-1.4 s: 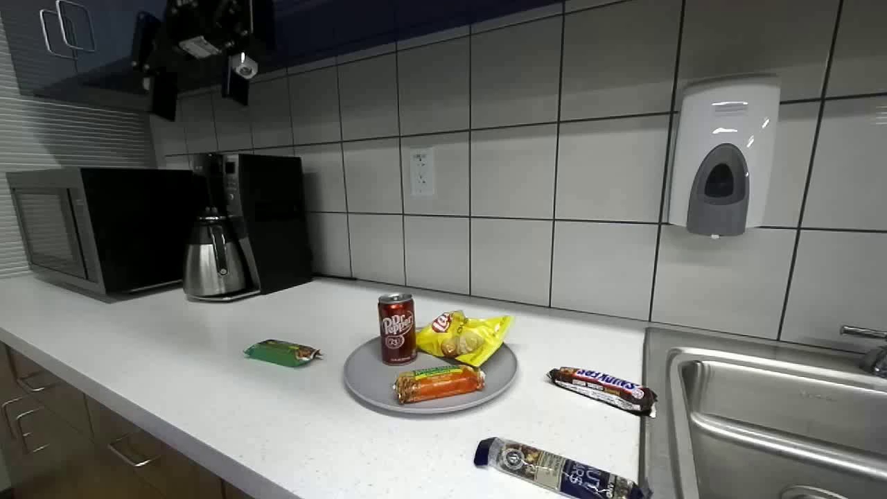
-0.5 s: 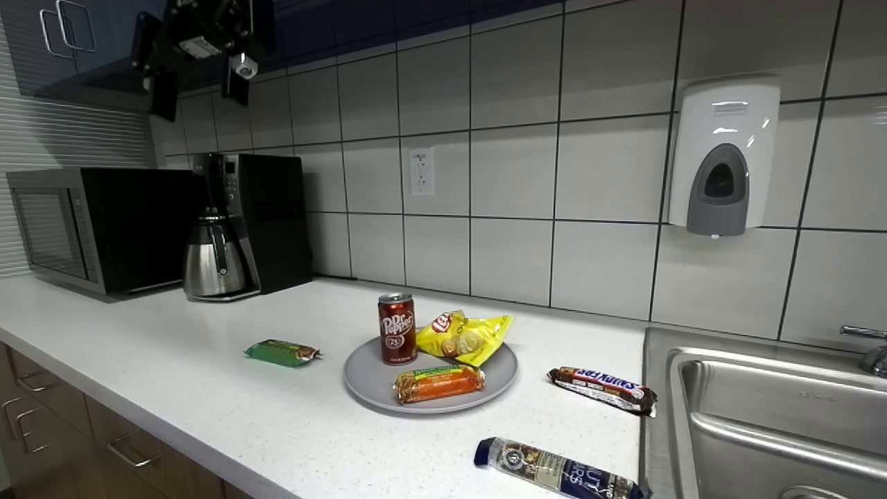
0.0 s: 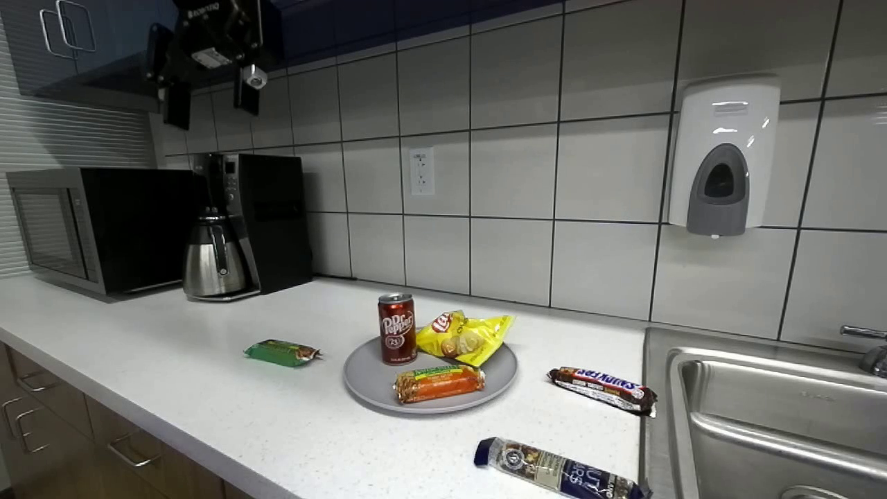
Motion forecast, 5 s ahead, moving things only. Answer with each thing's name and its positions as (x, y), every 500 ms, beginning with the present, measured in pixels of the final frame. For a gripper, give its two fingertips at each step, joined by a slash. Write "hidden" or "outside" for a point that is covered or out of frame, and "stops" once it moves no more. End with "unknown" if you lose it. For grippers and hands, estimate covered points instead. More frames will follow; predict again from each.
gripper: (251, 111)/(182, 123) (275, 138)/(213, 148) (291, 172)/(244, 180) (288, 193)/(255, 200) (293, 204)/(266, 210) (305, 213)/(279, 218) (305, 213)/(279, 218) (297, 215)/(270, 220) (305, 223)/(279, 225) (339, 248)/(313, 246) (366, 267)/(336, 260)

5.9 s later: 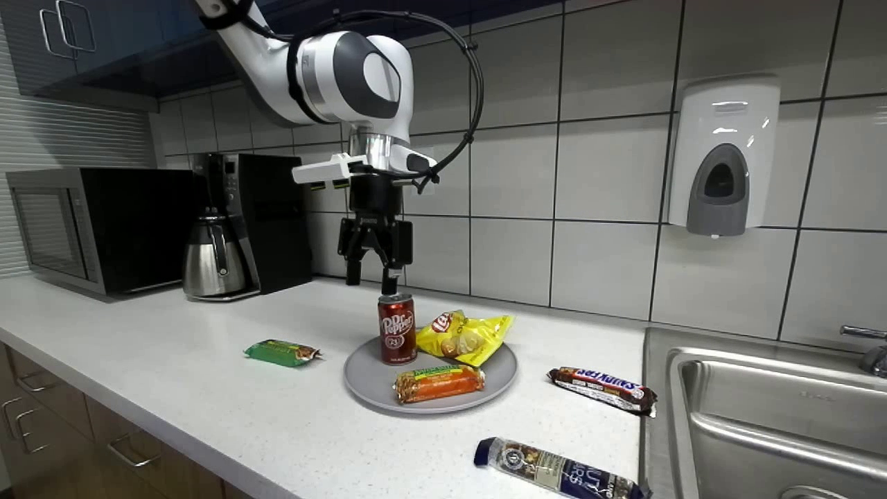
red Dr Pepper can: (398, 328) (398, 328) (398, 328) (398, 328) (399, 328) (396, 323) (385, 309) (372, 298) (362, 301) (351, 304) (347, 305)
gripper: (389, 294)/(354, 286) (393, 305)/(356, 296) (401, 312)/(364, 302) (414, 316)/(377, 307) (412, 323)/(387, 317) (412, 320)/(386, 313) (401, 301)/(376, 296) (384, 289)/(359, 284) (368, 290)/(342, 286) (363, 298)/(339, 294) (361, 296)/(333, 291)

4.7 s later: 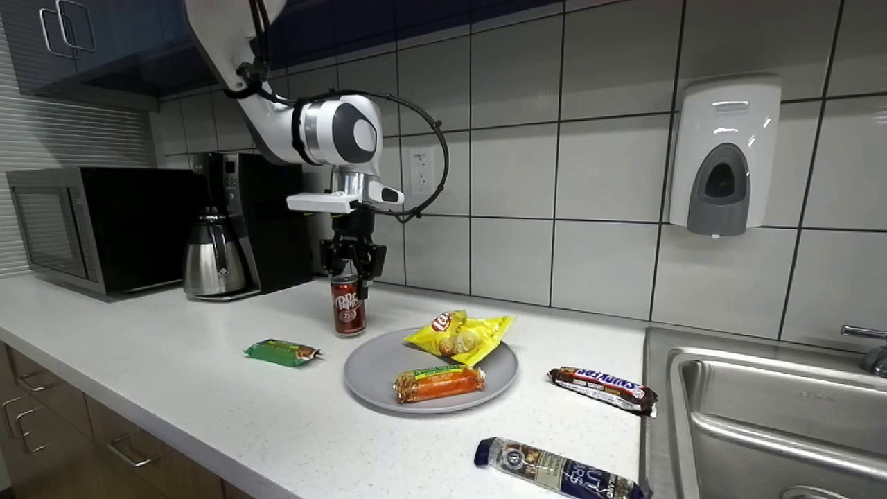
gripper: (362, 299)/(338, 295) (364, 288)/(330, 283) (372, 275)/(337, 270) (400, 270)/(364, 265) (423, 278)/(386, 272) (445, 286)/(410, 280) (449, 296)/(428, 287) (452, 300)/(444, 290) (455, 303)/(458, 293) (454, 313)/(463, 302) (452, 321)/(463, 310)

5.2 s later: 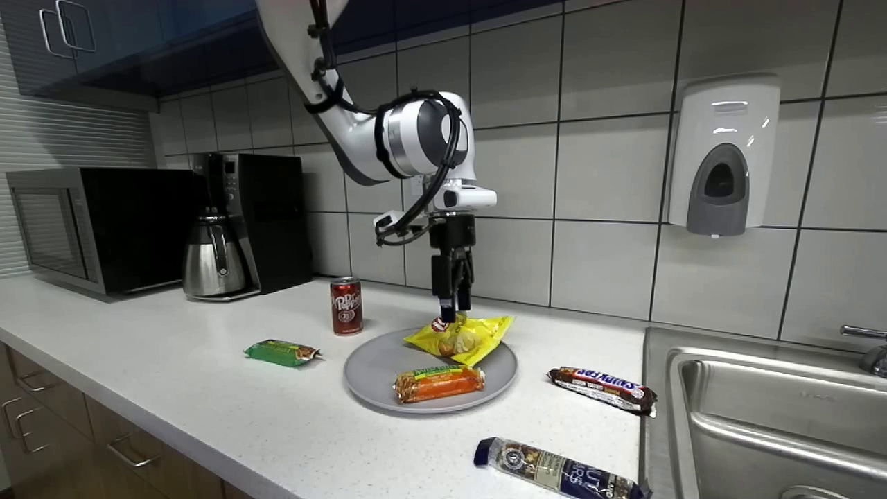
yellow chip bag: (460, 337) (459, 338) (457, 338) (455, 329) (446, 307) (434, 297) (427, 297) (422, 299) (418, 302) (416, 307) (416, 309)
gripper: (452, 323)/(463, 312) (455, 328)/(462, 321) (460, 325)/(460, 325) (460, 320)/(460, 320) (449, 296)/(449, 296) (436, 288)/(437, 288) (426, 280)/(426, 280) (417, 280)/(417, 280) (420, 291)/(420, 291) (422, 297)/(422, 294) (424, 290)/(423, 282)

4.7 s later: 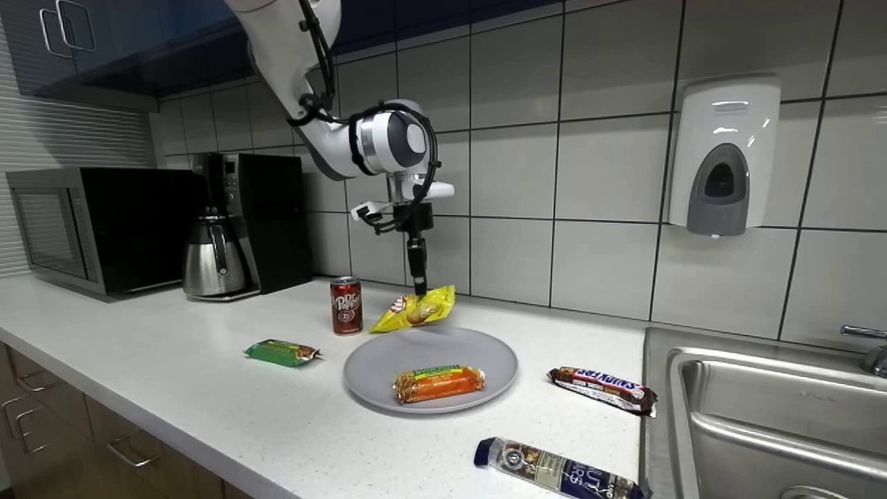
gripper: (423, 295)/(422, 289) (426, 283)/(425, 273) (429, 277)/(428, 268) (430, 276)/(431, 268) (427, 281)/(430, 273) (418, 286)/(421, 279) (393, 285)/(397, 277) (359, 278)/(366, 272) (325, 277)/(334, 272) (291, 287)/(307, 280) (278, 297)/(297, 288)

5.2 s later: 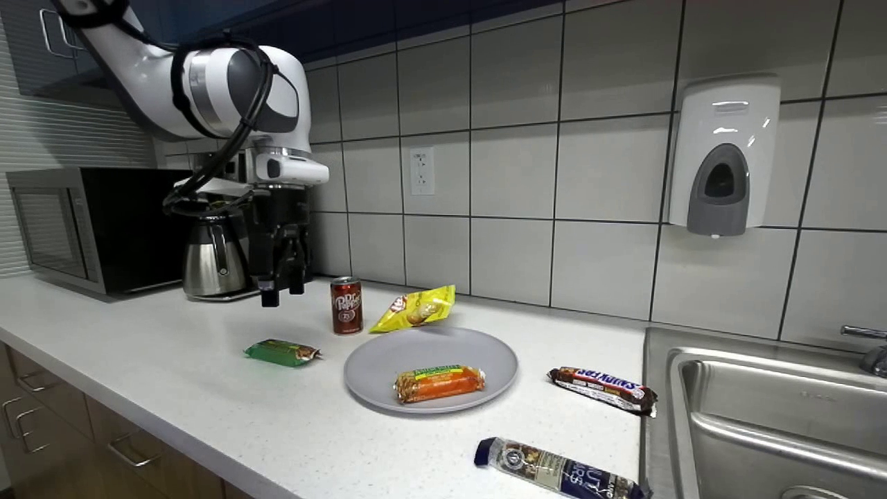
green granola bar: (283, 353) (283, 353) (283, 353) (283, 353) (283, 353) (284, 351) (285, 347) (291, 341) (297, 334) (303, 328) (309, 324)
gripper: (275, 304)/(295, 293) (272, 321)/(292, 308) (276, 332)/(295, 317) (275, 340)/(293, 325) (279, 346)/(297, 330) (279, 353)/(299, 337) (288, 354)/(299, 344) (291, 353)/(299, 345) (299, 345)/(307, 337) (307, 334)/(316, 326) (316, 330)/(325, 322)

